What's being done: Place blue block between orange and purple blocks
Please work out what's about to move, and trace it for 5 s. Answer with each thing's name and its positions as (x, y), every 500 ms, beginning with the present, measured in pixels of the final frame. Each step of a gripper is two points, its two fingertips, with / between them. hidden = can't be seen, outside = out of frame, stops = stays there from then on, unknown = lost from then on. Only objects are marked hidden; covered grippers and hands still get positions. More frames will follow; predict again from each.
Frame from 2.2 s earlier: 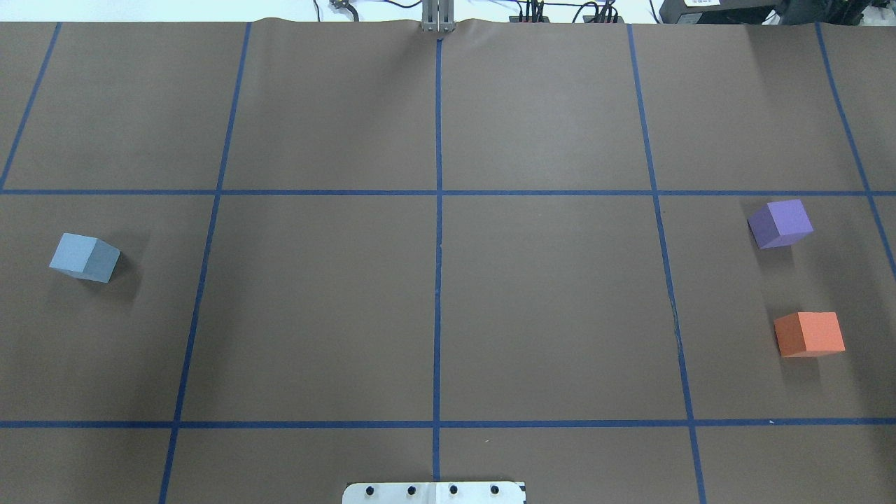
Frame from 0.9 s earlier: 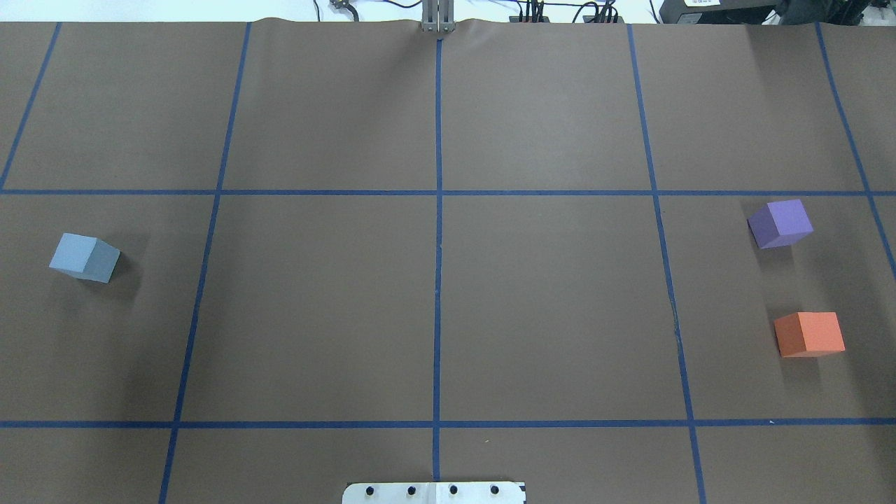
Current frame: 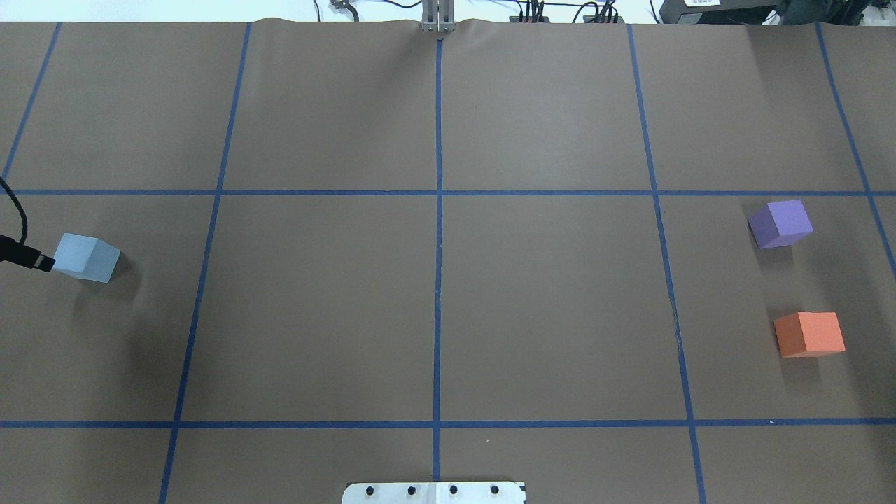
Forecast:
light blue block: (85, 258) (85, 258) (85, 258) (84, 258) (113, 240) (190, 227) (350, 241) (417, 253) (433, 260) stops
robot's left gripper: (15, 252)/(55, 266) (32, 260)/(74, 272) (53, 254)/(96, 265) (66, 259)/(109, 270) (86, 255)/(113, 262) (178, 228)/(207, 232) (345, 248)/(376, 248) (417, 261)/(448, 260) (415, 264)/(464, 264) (366, 210)/(419, 221) (205, 142)/(251, 162)

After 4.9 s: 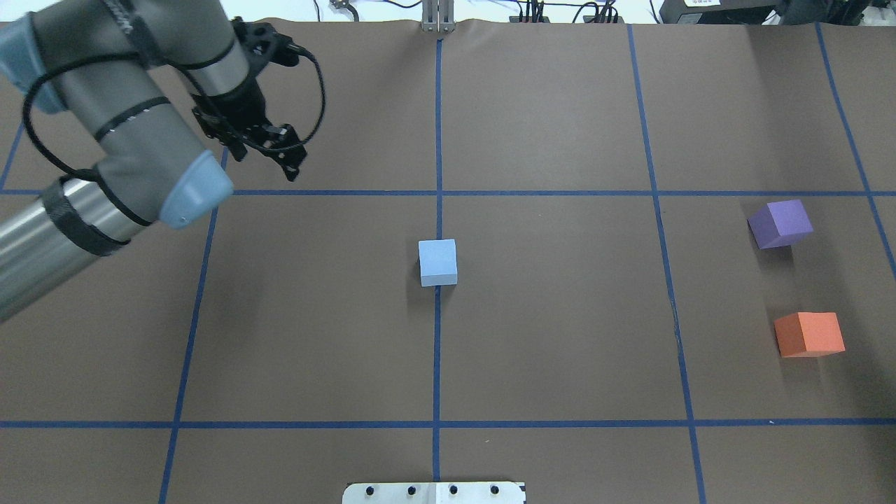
light blue block: (438, 262) (438, 262) (438, 262) (438, 262) (438, 262) (438, 262) (438, 262) (444, 259) (502, 229) (640, 218) (743, 228)
robot's left gripper: (246, 157)/(294, 175) (64, 117)/(113, 137) outside outside outside outside outside outside outside stops
robot's right gripper: outside (834, 192)/(885, 184) (636, 207)/(691, 204) (483, 244)/(543, 246) (421, 252)/(477, 255) (413, 259)/(466, 259) (415, 263)/(466, 263) (419, 263)/(451, 263) (478, 229)/(511, 229) (611, 206)/(645, 203) (732, 234)/(766, 230)

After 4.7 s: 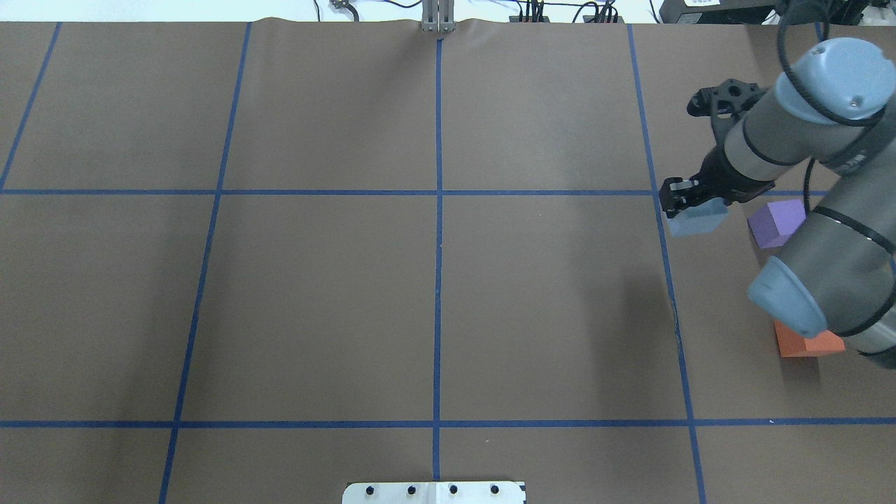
light blue block: (696, 213) (775, 239) (811, 253) (807, 260) (799, 270) stops
robot's right gripper: (668, 215)/(704, 211) (762, 245)/(796, 242) (785, 256)/(818, 254) (784, 260)/(816, 259) (773, 273)/(807, 272) (768, 275)/(817, 272) (821, 242)/(872, 237) outside outside stops

